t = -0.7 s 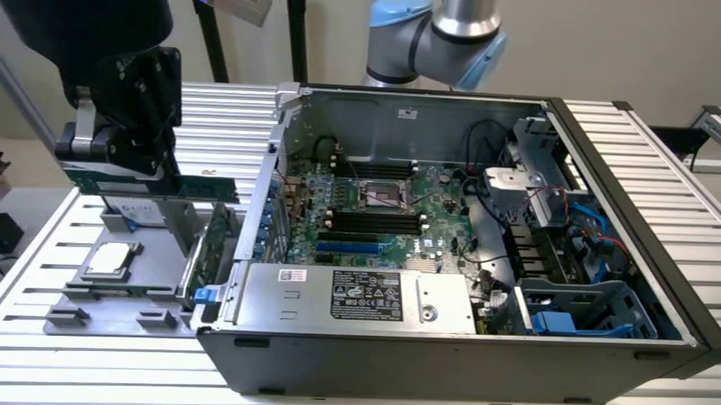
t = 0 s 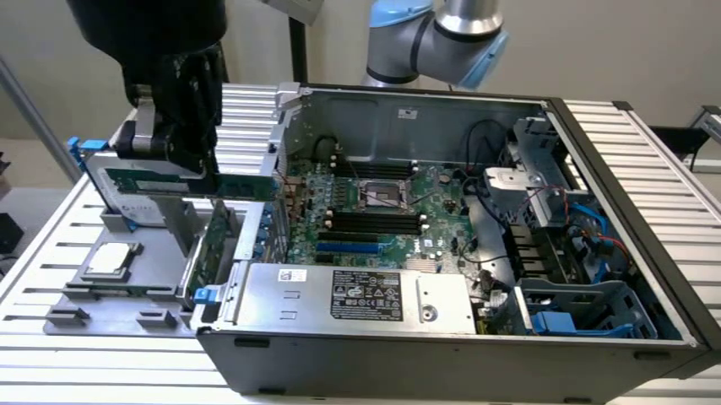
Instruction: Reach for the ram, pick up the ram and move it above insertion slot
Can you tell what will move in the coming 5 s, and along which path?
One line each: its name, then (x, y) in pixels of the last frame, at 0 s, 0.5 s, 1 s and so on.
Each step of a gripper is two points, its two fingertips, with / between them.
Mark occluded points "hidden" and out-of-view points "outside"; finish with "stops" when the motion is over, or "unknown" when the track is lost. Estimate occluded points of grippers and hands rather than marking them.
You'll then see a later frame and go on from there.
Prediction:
green RAM stick: (193, 185) (221, 185) (247, 182) (269, 176) (292, 170) (306, 161) (317, 151) (330, 142) (344, 138) (361, 138) (377, 137)
gripper: (206, 185)/(204, 188) (233, 185)/(232, 189) (261, 185)/(260, 189) (288, 184)/(288, 187) (306, 175)/(306, 178) (317, 164)/(317, 167) (328, 155)/(328, 157) (338, 147)/(338, 149) (350, 142)/(350, 145) (367, 141)/(368, 143) (384, 141)/(384, 143)

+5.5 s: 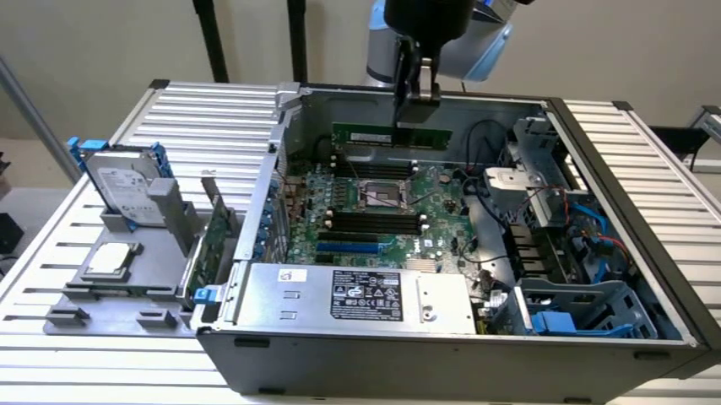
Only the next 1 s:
green RAM stick: (392, 136) (401, 136) (407, 135)
gripper: (398, 140)/(398, 142) (412, 139)/(412, 141) (414, 139)/(415, 141)

